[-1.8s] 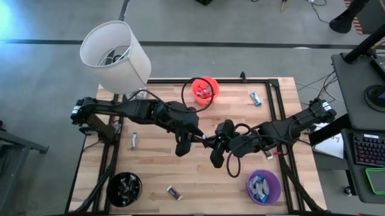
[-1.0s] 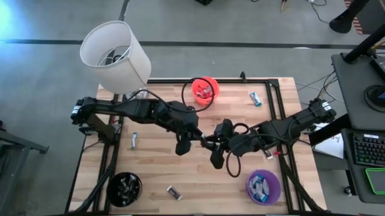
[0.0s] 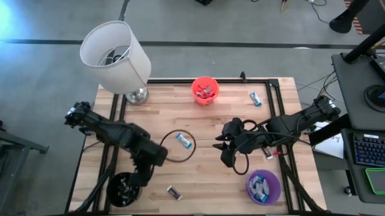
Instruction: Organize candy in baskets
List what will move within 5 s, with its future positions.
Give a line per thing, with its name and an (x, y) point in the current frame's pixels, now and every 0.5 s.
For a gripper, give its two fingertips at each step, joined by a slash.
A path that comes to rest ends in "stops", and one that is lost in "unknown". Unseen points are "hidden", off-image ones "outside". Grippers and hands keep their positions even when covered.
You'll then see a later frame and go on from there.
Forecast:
robot's left gripper: (147, 173)/(147, 175) (126, 178)/(126, 180) (124, 179)/(124, 181) (122, 179)/(122, 180) (131, 173)/(130, 178) (159, 140)/(160, 145) (159, 128)/(161, 133) (159, 121)/(162, 126) (154, 114)/(157, 119) stops
robot's right gripper: (214, 145)/(216, 140) (214, 145)/(216, 140) (214, 145)/(216, 140) (214, 145)/(216, 140) (214, 145)/(216, 139) (204, 155)/(205, 150) (189, 168)/(190, 162) (184, 151)/(186, 146) (178, 143)/(180, 139) (179, 143)/(181, 139) (184, 142)/(186, 138)

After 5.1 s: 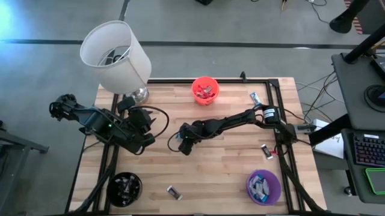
blue and white candy bar: (184, 141) (187, 140) (190, 139) (192, 139) hidden hidden (245, 169) (258, 179) (260, 178) (260, 179) (259, 182)
robot's right gripper: (184, 142)/(187, 138) (185, 142)/(186, 141) (188, 143)/(188, 142) (196, 141)/(196, 141) (207, 142)/(207, 142) (233, 152)/(233, 152) (251, 174)/(251, 174) (265, 186)/(265, 186) (267, 183)/(267, 183) (271, 180)/(271, 180) (268, 191)/(268, 191)

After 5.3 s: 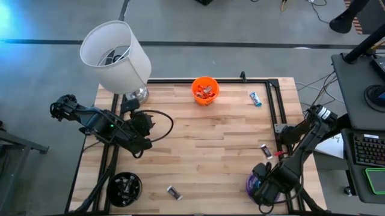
robot's right gripper: (268, 190)/(268, 190) (264, 189)/(264, 189) (264, 189)/(264, 188) (265, 187)/(265, 187) (265, 187)/(265, 187) (265, 189)/(265, 189) (265, 191)/(265, 190) (262, 185)/(266, 181) (264, 159)/(270, 158) (263, 154)/(269, 154) (266, 151)/(271, 151)

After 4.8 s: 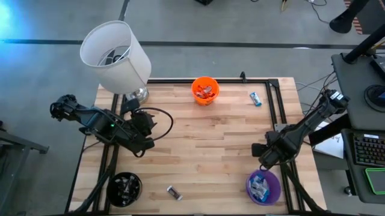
dark brown candy bar: hidden hidden hidden hidden hidden hidden (253, 143) (243, 139) (229, 133) (219, 133) (213, 138)
robot's left gripper: (154, 117)/(156, 122) (154, 113)/(157, 119) (155, 113)/(157, 118) (155, 113)/(158, 118) (155, 113)/(158, 118) (155, 113)/(158, 118) (155, 113)/(158, 118) (155, 113)/(157, 118) (158, 116)/(162, 121) (183, 126)/(187, 133) (202, 138)/(204, 145)
robot's right gripper: (264, 153)/(269, 153) (266, 151)/(271, 151) (264, 152)/(269, 152) (264, 152)/(266, 152) (263, 153)/(264, 153) (263, 150)/(264, 150) (258, 148)/(258, 148) (243, 143)/(244, 143) (227, 133)/(228, 132) (216, 135)/(216, 134) (213, 140)/(213, 139)

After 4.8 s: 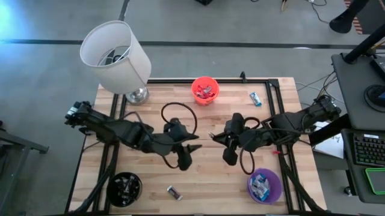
dark brown candy bar: (214, 137) (212, 140) (210, 141) (209, 141) (209, 140) (182, 159) hidden hidden hidden hidden hidden
robot's left gripper: (199, 137)/(202, 144) (207, 140)/(209, 148) (209, 135)/(210, 143) (210, 137)/(211, 141) (210, 139)/(210, 139) (187, 156)/(187, 156) (149, 171)/(149, 171) (127, 181)/(127, 181) (119, 183)/(119, 184) (121, 177)/(122, 182) (144, 155)/(146, 159)
robot's right gripper: (214, 139)/(214, 138) (212, 142)/(212, 141) (211, 144)/(211, 143) (211, 144)/(211, 143) (210, 144)/(211, 140) (215, 147)/(216, 141) (216, 148)/(216, 141) (215, 148)/(216, 141) (214, 145)/(215, 138) (212, 139)/(214, 133) (202, 147)/(205, 141)

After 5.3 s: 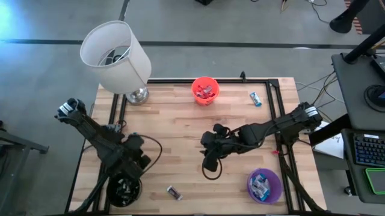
blue and white candy bar: (134, 140) hidden hidden hidden (134, 141) (134, 141) hidden hidden (158, 136) (162, 139) (167, 143)
robot's left gripper: (137, 145)/(140, 148) (128, 144)/(132, 145) (130, 141)/(135, 142) (130, 140)/(134, 140) (132, 143)/(136, 143) (131, 143)/(134, 144) (133, 142)/(133, 142) (140, 141)/(140, 141) (153, 138)/(153, 138) (156, 145)/(156, 145) (164, 148)/(164, 148)
robot's right gripper: (201, 151)/(203, 145) (201, 152)/(202, 146) (201, 153)/(203, 147) (201, 152)/(202, 146) (201, 154)/(203, 148) (201, 154)/(203, 148) (201, 154)/(203, 148) (201, 154)/(203, 148) (200, 158)/(201, 152) (188, 156)/(189, 150) (178, 149)/(178, 142)

